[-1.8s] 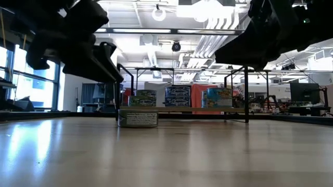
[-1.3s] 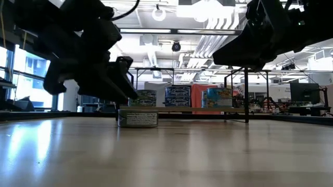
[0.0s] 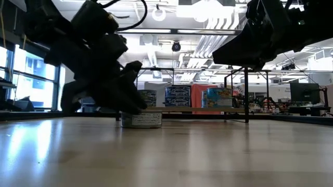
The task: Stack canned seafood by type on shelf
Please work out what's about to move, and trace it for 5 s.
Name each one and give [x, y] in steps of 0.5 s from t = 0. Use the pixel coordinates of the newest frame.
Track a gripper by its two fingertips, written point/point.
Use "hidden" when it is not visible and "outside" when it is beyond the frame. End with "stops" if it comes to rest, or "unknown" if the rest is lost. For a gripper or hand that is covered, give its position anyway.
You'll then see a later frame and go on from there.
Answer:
green-labelled tuna can: [142, 119] [178, 119] [178, 119] [178, 119] [181, 119] [171, 119] [153, 108] [147, 89] [144, 85] [141, 89] [142, 90]
robot's left gripper: [145, 109]/[139, 113] [180, 103]/[179, 104] [168, 85]/[166, 87] [165, 97]/[153, 106] [169, 116]/[161, 123] [163, 119]/[163, 119] [144, 104]/[144, 104] [147, 79]/[147, 79] [146, 80]/[146, 80] [145, 83]/[145, 83] [144, 84]/[144, 84]
robot's right gripper: [213, 56]/[214, 61] [213, 56]/[214, 61] [213, 65]/[214, 69] [212, 69]/[213, 73] stops

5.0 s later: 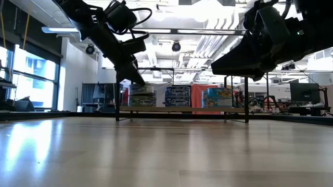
robot's left gripper: [144, 84]/[144, 84] [145, 81]/[145, 83] [140, 35]/[140, 35] [103, 27]/[103, 27] [83, 29]/[83, 29] [78, 29]/[78, 29] [84, 36]/[84, 36] [84, 37]/[84, 37] [84, 39]/[84, 39] [84, 43]/[84, 43] [84, 43]/[84, 43]
robot's right gripper: [212, 68]/[213, 72] [212, 68]/[213, 72] [219, 41]/[218, 49] [255, 46]/[250, 52] [266, 45]/[263, 49] [269, 42]/[269, 43] [271, 39]/[271, 39] [272, 46]/[272, 46] [268, 42]/[268, 42] [278, 34]/[278, 34] [271, 39]/[271, 39]

